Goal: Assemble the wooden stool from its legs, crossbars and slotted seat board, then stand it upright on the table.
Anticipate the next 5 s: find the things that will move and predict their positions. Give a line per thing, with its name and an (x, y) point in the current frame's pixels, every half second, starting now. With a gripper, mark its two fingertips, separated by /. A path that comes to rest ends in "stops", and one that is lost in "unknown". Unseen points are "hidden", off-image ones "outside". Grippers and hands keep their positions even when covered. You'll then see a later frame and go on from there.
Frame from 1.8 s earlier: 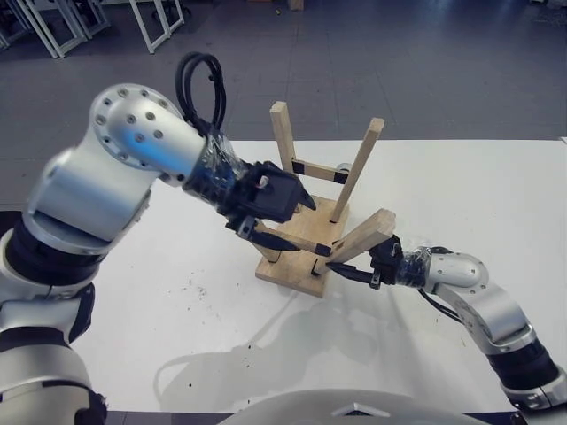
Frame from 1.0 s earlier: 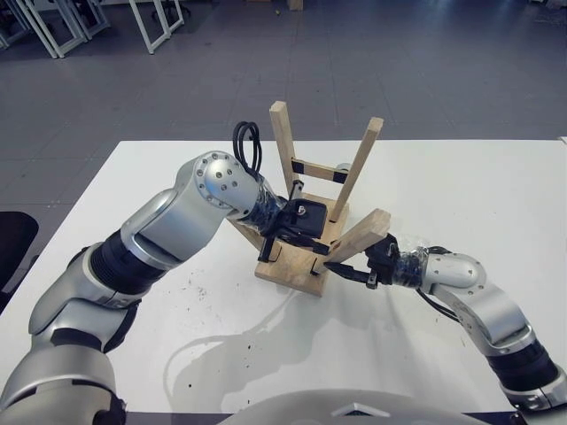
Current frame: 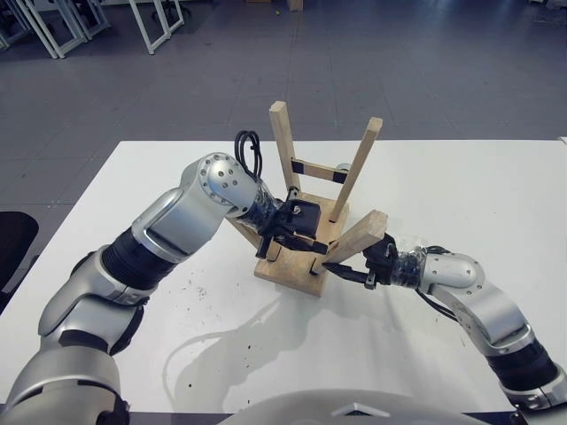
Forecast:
wooden stool: (305, 211) (301, 209) (298, 208) (295, 207) (292, 208) (286, 206) (297, 195) (300, 189) (299, 189) (292, 196) (297, 197)
left gripper: (327, 250)/(324, 242) (326, 245)/(323, 239) (326, 242)/(324, 236) (326, 240)/(324, 234) (322, 241)/(320, 235) (316, 240)/(315, 234) (315, 238)/(322, 224) (306, 148)/(309, 104) (260, 27)/(241, 31) (196, 0)/(173, 0) (357, 62)/(329, 19)
right gripper: (322, 264)/(330, 243) (320, 263)/(328, 241) (318, 262)/(326, 239) (316, 259)/(324, 237) (312, 259)/(320, 237) (308, 257)/(315, 236) (313, 244)/(320, 222) (349, 261)/(360, 241) (337, 202)/(350, 174) (301, 171)/(323, 143) (346, 164)/(371, 144)

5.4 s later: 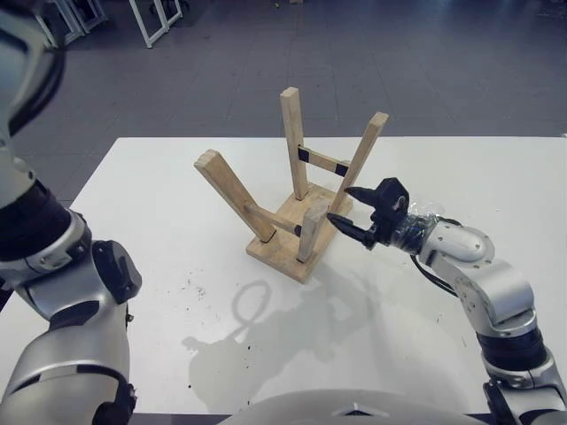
wooden stool: (296, 197) (293, 204) (291, 211) (290, 211) (290, 210) (292, 207) (292, 207) (290, 205) (308, 228) (320, 221) (322, 209)
left gripper: outside outside (182, 0)/(137, 0) (235, 82)/(202, 73) (261, 145)/(240, 124) (213, 153)/(203, 119) (216, 219)/(211, 190) (225, 219)/(220, 201) (239, 193)/(233, 183) (254, 178)/(251, 168) (255, 209)/(251, 195)
right gripper: (326, 214)/(344, 189) (354, 113)/(384, 95) (382, 12)/(425, 0) (361, 83)/(395, 68) (359, 129)/(383, 112) (410, 104)/(422, 89) (377, 205)/(383, 183) (360, 206)/(366, 191) (380, 187)/(384, 179) (382, 185)/(385, 182) (393, 208)/(396, 201)

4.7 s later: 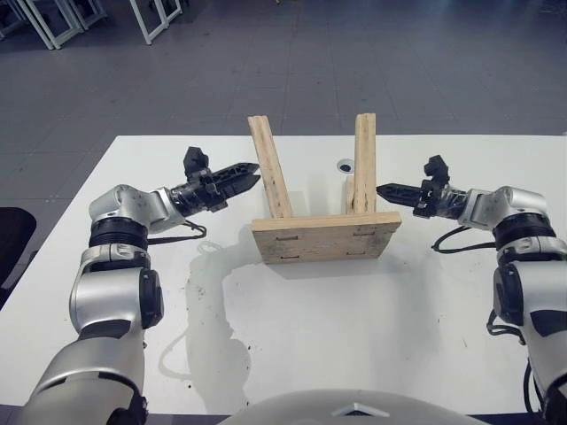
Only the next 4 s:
wooden stool: (322, 209) (322, 209) (321, 206) (319, 204) (315, 178) (310, 170) (306, 171) stops
left gripper: (260, 176)/(260, 166) (251, 230)/(245, 214) (249, 218)/(243, 210) (246, 205)/(242, 205) (247, 145)/(242, 158) (264, 130)/(262, 183) (197, 104)/(210, 137) (187, 166)/(229, 171) (176, 173)/(235, 181)
right gripper: (376, 189)/(378, 189) (404, 220)/(408, 210) (406, 215)/(410, 210) (408, 209)/(413, 210) (410, 180)/(414, 189) (365, 121)/(365, 170) (425, 124)/(428, 151) (435, 169)/(398, 172) (431, 171)/(389, 180)

